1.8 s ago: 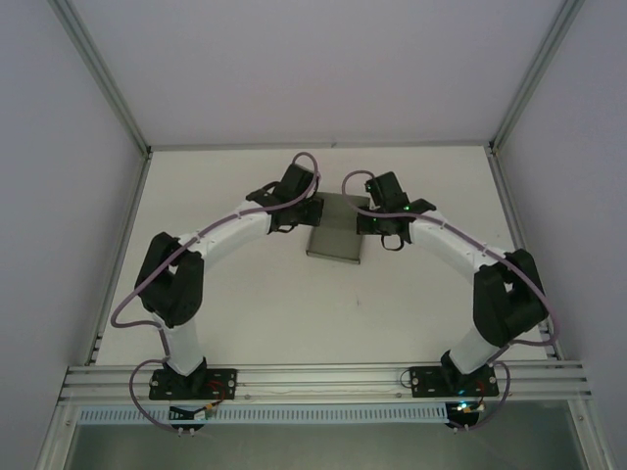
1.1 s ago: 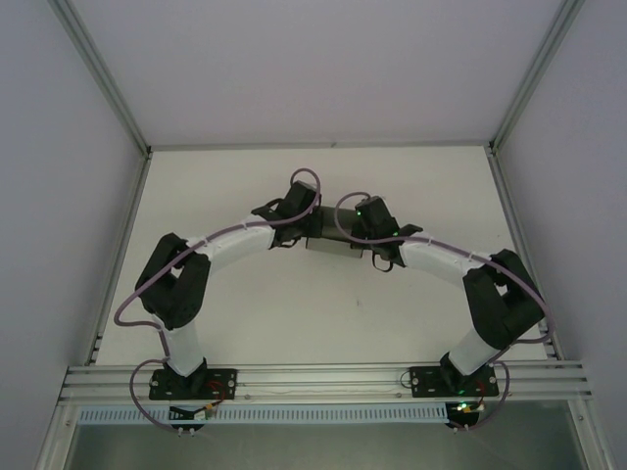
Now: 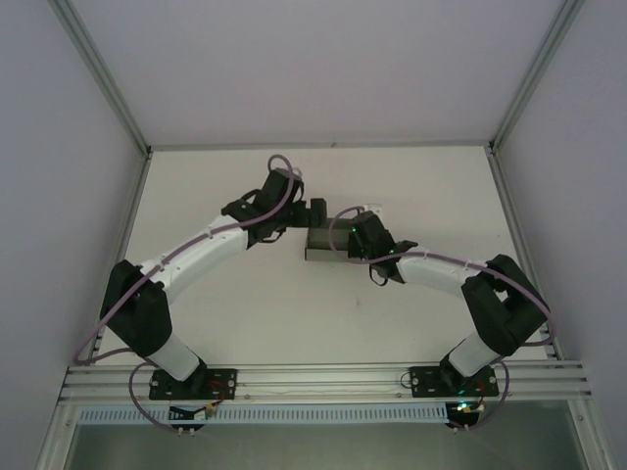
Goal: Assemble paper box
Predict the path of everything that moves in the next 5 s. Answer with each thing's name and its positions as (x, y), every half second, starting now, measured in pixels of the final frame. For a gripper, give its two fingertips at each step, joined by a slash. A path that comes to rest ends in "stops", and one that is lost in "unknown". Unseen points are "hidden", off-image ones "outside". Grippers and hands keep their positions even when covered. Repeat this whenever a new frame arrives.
grey cardboard box: (333, 240) (329, 246) (325, 254) (323, 258) (323, 257) (323, 253) (327, 245) (327, 243) (327, 241) (333, 235) (338, 232)
robot's left gripper: (283, 204)/(318, 206) (288, 223)/(314, 219) (296, 239)/(316, 233) (276, 222)/(303, 216) (289, 248)/(307, 242) (297, 248)/(308, 244) (302, 240)/(308, 238) (302, 240)/(305, 238) (301, 239)/(305, 236) (293, 229)/(313, 226) (309, 224)/(331, 255)
robot's right gripper: (362, 234)/(362, 234) (356, 235)/(357, 235) (354, 240)/(354, 240) (351, 249)/(352, 249) (350, 260)/(355, 259) (338, 276)/(372, 268) (346, 235)/(375, 240) (340, 235)/(361, 248) (332, 232)/(341, 241) (336, 231)/(343, 238) (351, 222)/(357, 234)

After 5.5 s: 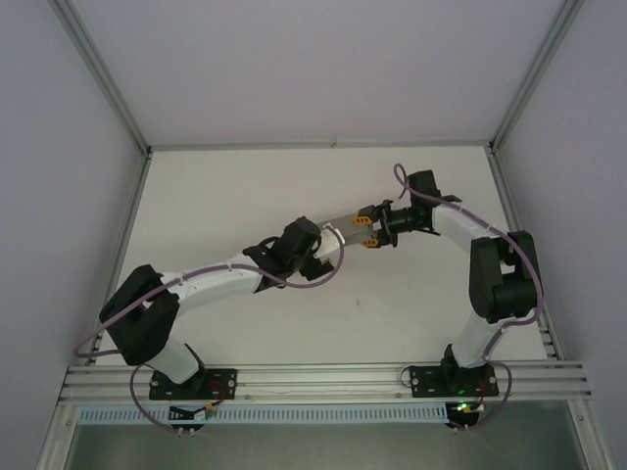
grey cardboard box: (341, 234) (343, 239) (338, 250) (333, 261) stops
robot's left gripper: (312, 224)/(328, 255) (320, 231)/(327, 245) (315, 240)/(320, 254) (311, 259)/(315, 272) (312, 261)/(316, 274) (313, 261)/(316, 273) (313, 260)/(316, 273) (312, 259)/(316, 272) (312, 258)/(316, 270) (312, 256)/(316, 268) (311, 246)/(320, 268)
robot's right gripper: (353, 224)/(357, 237) (352, 224)/(358, 240) (370, 203)/(391, 220) (369, 224)/(390, 222) (359, 238)/(371, 234) (361, 242)/(368, 238) (364, 243)/(364, 243) (359, 240)/(359, 240) stops

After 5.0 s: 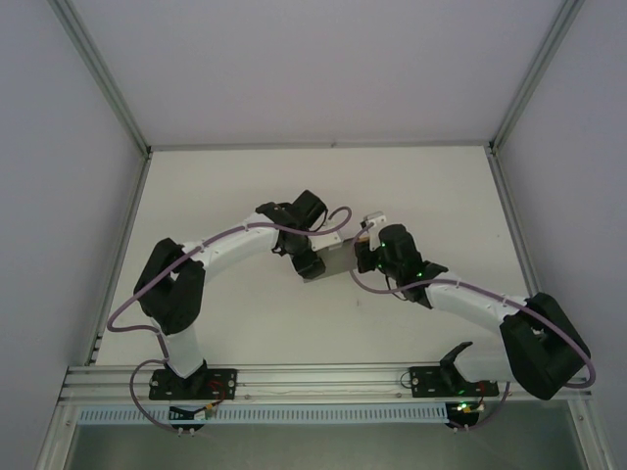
grey cardboard box: (330, 259) (327, 263) (325, 262) (325, 260) (326, 262) (328, 264) (329, 266) (330, 268) (331, 269) (334, 273) (337, 278)
robot's left gripper: (311, 249)/(318, 268) (288, 225)/(312, 253) (282, 244)/(294, 251) (295, 249)/(295, 250) (296, 249)/(297, 249) (298, 250)/(299, 250) (301, 257)/(301, 257) (302, 255)/(302, 255) (302, 255)/(303, 256) (290, 261)/(308, 268) (287, 263)/(318, 281)
robot's right gripper: (359, 241)/(359, 241) (357, 244)/(357, 244) (355, 243)/(355, 243) (355, 244)/(355, 244) (355, 245)/(355, 245) (357, 245)/(357, 245) (356, 250)/(367, 251) (351, 239)/(378, 242) (356, 244)/(373, 248) (354, 247)/(366, 250) (357, 243)/(366, 246)

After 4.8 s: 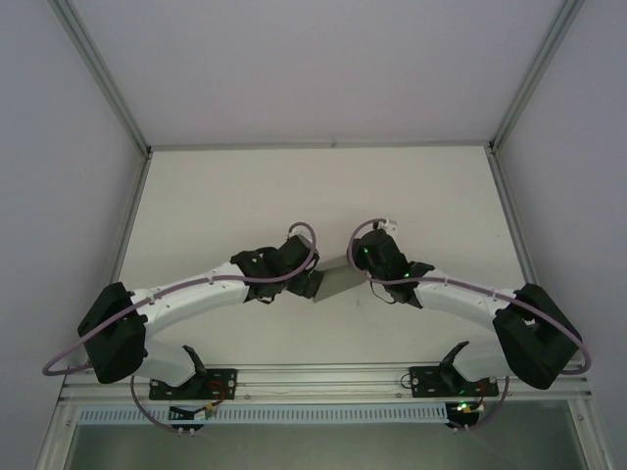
grey cardboard box: (337, 277) (337, 279) (336, 281) (336, 281) (335, 279) (335, 279) (333, 279) (332, 280) (333, 275) (333, 259) (334, 254)
robot's left gripper: (283, 259)/(315, 276) (303, 273)/(331, 292) (292, 268)/(319, 273) (308, 279)/(317, 281) (311, 276)/(316, 277) (302, 270)/(316, 274) (275, 240)/(308, 247) (247, 234)/(284, 237) (233, 243)/(270, 242) (221, 244)/(258, 241) (211, 244)/(248, 238)
robot's right gripper: (356, 244)/(365, 247) (355, 244)/(364, 246) (355, 244)/(363, 247) (356, 247)/(363, 249) (362, 246)/(363, 246) (354, 245)/(361, 244) (349, 250)/(379, 247) (332, 280)/(349, 246) (340, 284)/(340, 253) (338, 256)/(339, 238) (339, 286)/(347, 251)

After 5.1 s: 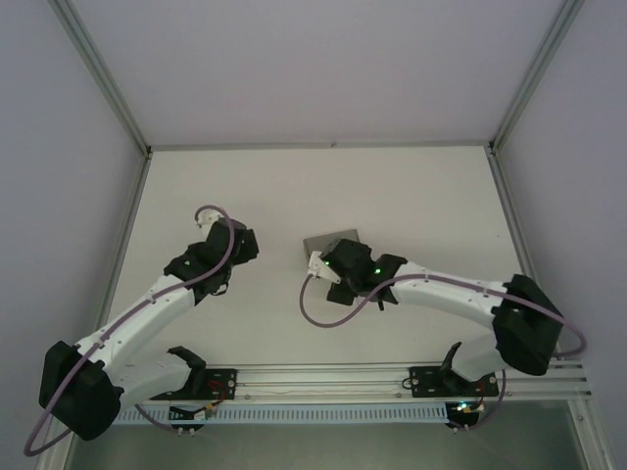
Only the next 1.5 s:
robot's left gripper: (206, 242)/(243, 234) (181, 233)/(215, 223) (190, 236)/(222, 230) (192, 231)/(225, 226)
robot's right gripper: (337, 282)/(349, 247) (398, 229)/(433, 221) (418, 230)/(450, 233) (416, 223)/(446, 226)

